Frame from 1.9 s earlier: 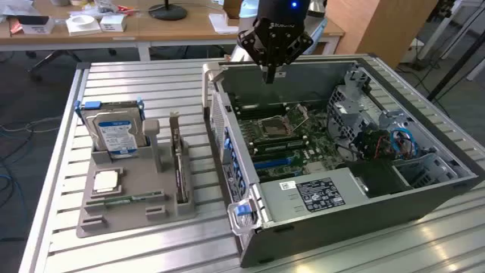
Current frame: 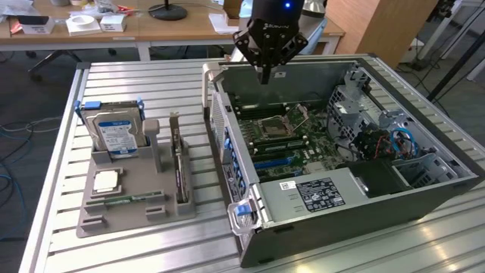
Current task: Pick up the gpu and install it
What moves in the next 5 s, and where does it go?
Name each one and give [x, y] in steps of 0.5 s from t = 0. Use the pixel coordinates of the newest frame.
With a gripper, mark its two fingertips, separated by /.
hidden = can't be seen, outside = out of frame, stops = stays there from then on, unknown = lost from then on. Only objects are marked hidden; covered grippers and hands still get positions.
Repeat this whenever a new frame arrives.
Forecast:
gripper: [263, 81]/[262, 81] [255, 82]/[255, 82] [246, 84]/[246, 84] [239, 85]/[238, 85] [232, 86]/[232, 86] [226, 87]/[226, 87] [221, 88]/[221, 88] [215, 89]/[215, 89] [208, 90]/[208, 90] [201, 91]/[201, 91] [195, 92]/[195, 92]

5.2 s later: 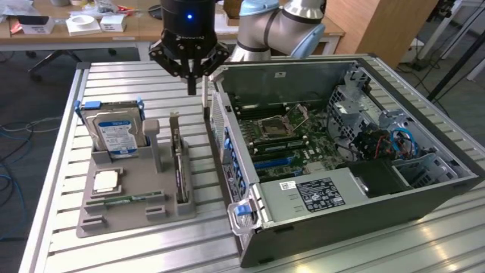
gripper: [192, 92]/[192, 92] [188, 93]/[188, 93] [181, 94]/[181, 94] [177, 95]/[177, 95] [176, 95]/[176, 95] [176, 95]/[176, 95] [176, 97]/[176, 97] [175, 101]/[175, 101] [175, 107]/[175, 107] [175, 112]/[175, 112] [176, 116]/[176, 116]

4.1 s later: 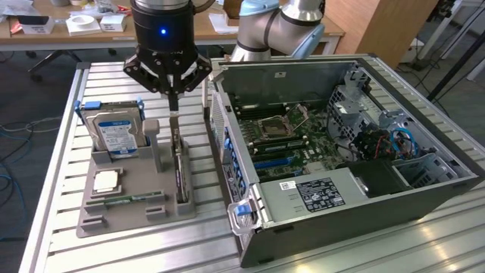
gripper: [175, 108]/[175, 108] [176, 113]/[175, 113] [176, 117]/[176, 117] [176, 120]/[176, 120] [176, 122]/[176, 122] [177, 124]/[176, 124] [177, 124]/[176, 124] [177, 124]/[176, 124] [177, 124]/[176, 124] [182, 124]/[172, 124] [187, 123]/[166, 124]

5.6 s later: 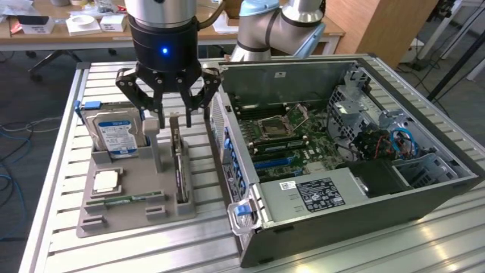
gripper: [188, 124]/[165, 125] [188, 128]/[165, 129] [189, 131]/[166, 133] [189, 135]/[167, 136] [189, 138]/[167, 140] [189, 142]/[168, 143] [190, 145]/[168, 146] [190, 147]/[169, 148] [190, 148]/[169, 149] [190, 151]/[169, 152] [190, 154]/[170, 155]

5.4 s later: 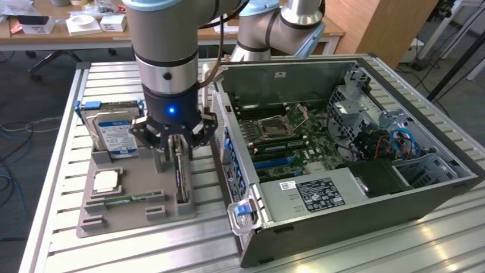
gripper: [190, 156]/[170, 157] [190, 158]/[170, 159] [190, 160]/[171, 161] [191, 161]/[171, 163] [191, 163]/[171, 165] [190, 163]/[171, 165] [189, 164]/[170, 165] [188, 165]/[169, 167] stops

